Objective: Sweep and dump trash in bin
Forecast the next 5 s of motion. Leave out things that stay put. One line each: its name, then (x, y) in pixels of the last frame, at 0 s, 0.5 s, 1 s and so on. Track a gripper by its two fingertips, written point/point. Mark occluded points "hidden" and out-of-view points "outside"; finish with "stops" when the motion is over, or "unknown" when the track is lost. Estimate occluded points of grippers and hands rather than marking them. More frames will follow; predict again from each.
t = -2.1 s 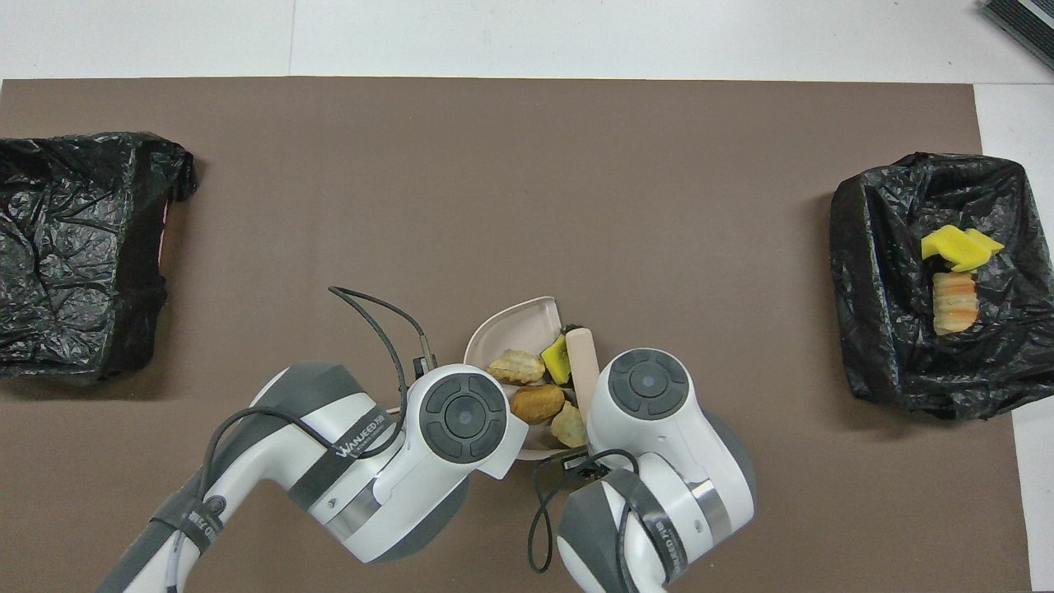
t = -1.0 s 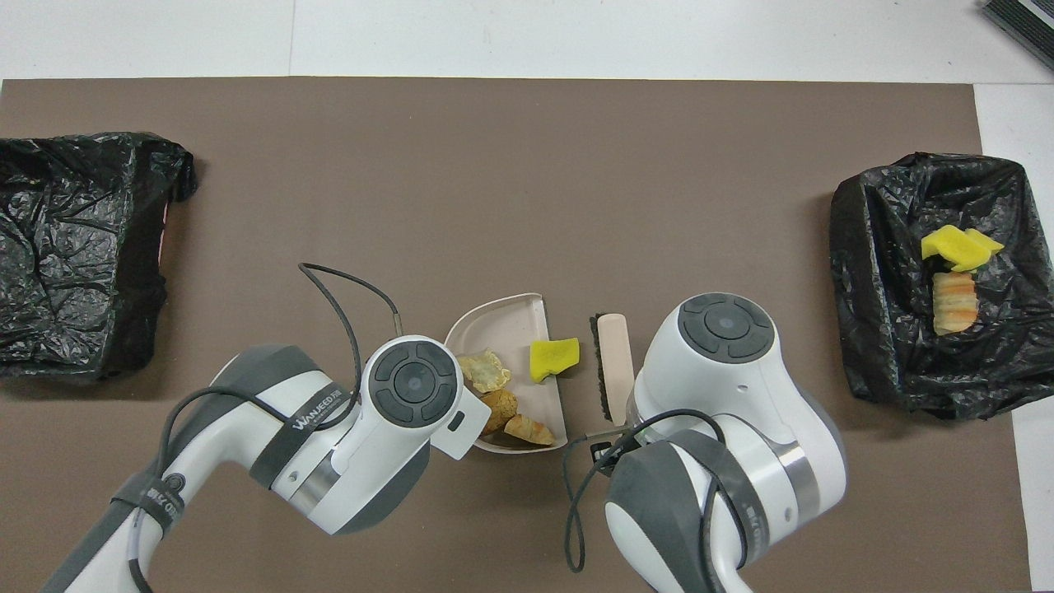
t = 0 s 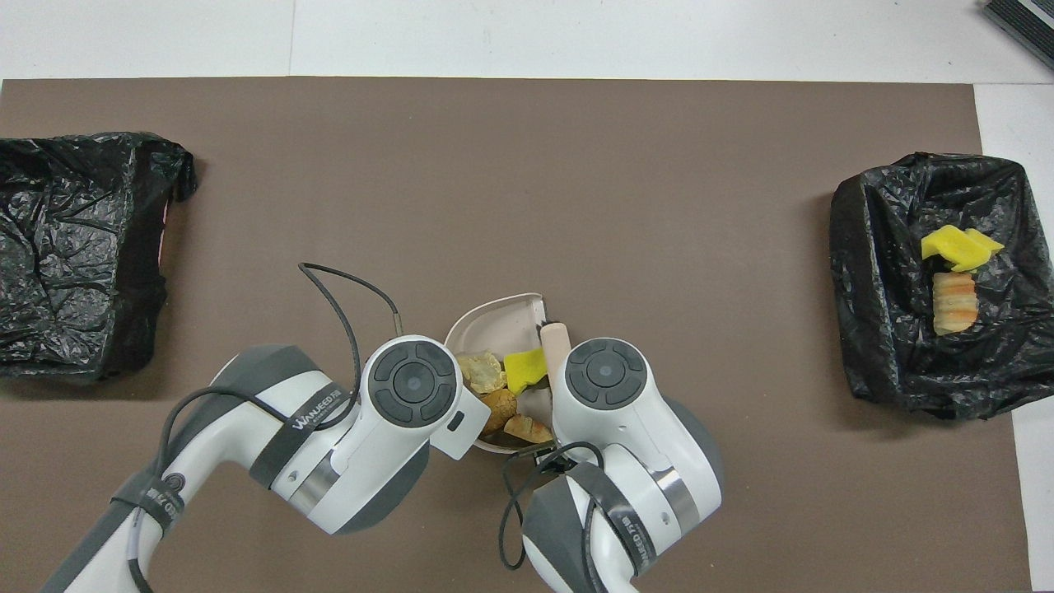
beige dustpan: (491, 377) (477, 374) (437, 341) (310, 312) (153, 288) (40, 260) (13, 244) (7, 241) hidden (11, 234) (129, 212)
beige hand brush: (570, 423) (604, 410) (605, 415) (551, 453) (533, 476) hidden hidden (535, 479) stops
yellow sponge piece: (524, 367) (518, 367) (480, 336) (357, 307) (197, 279) (59, 253) (28, 239) (43, 236) (68, 245) stops
pale food chunk: (478, 371) (467, 366) (429, 333) (303, 306) (140, 285) hidden hidden (3, 241) (33, 255) stops
brown nugget: (492, 409) (482, 410) (440, 379) (315, 355) (157, 336) (31, 309) (3, 286) (8, 277) (71, 338) stops
striped bread piece: (527, 430) (515, 430) (477, 397) (356, 373) (201, 350) (65, 325) (43, 304) (70, 289) (96, 281) stops
robot's left gripper: (407, 401)/(404, 380) (395, 393)/(393, 372) (352, 359)/(350, 338) (223, 335)/(221, 312) (26, 335)/(21, 310) outside outside outside outside outside outside
robot's right gripper: (593, 462)/(577, 466) (621, 453)/(605, 455) (629, 453)/(612, 455) (556, 503)/(539, 505) (551, 517)/(534, 519) (568, 504)/(509, 510) (640, 431)/(568, 443) (787, 331)/(712, 352) (948, 265)/(867, 275) (1003, 271)/(909, 265) (992, 285)/(897, 280)

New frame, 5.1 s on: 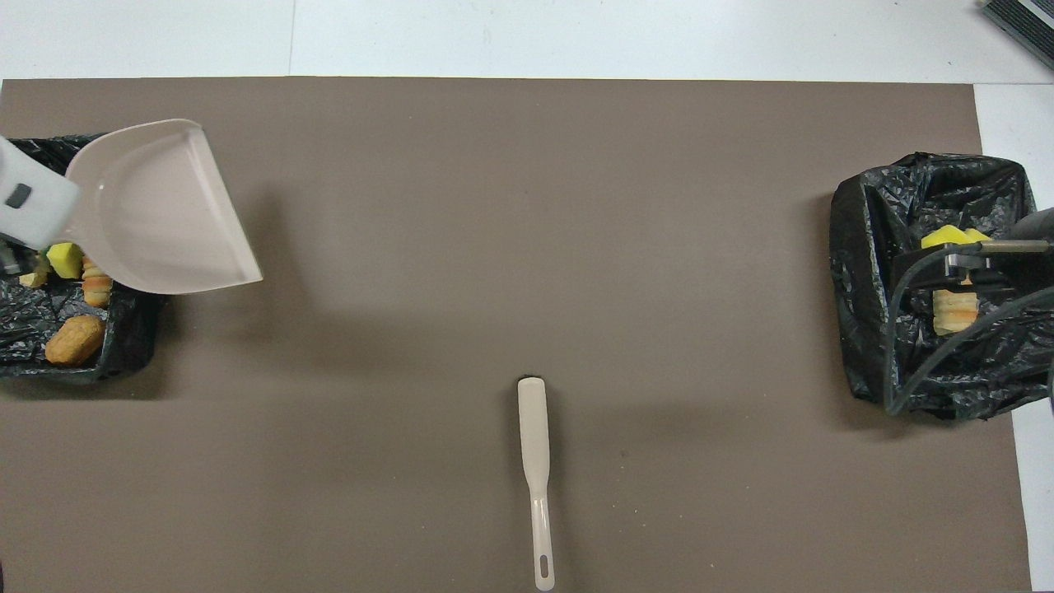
beige dustpan: (142, 209) (332, 208) (450, 215) (497, 211) (529, 221) stops
robot's left gripper: (28, 252)/(18, 228) (276, 280)/(257, 266) (433, 289)/(412, 284) (496, 283)/(475, 282) (539, 289)/(519, 289) (540, 287)/(520, 287) (541, 285)/(516, 286) (517, 256)/(457, 258) (322, 228)/(238, 222) (198, 270)/(98, 262) (153, 309)/(51, 296)

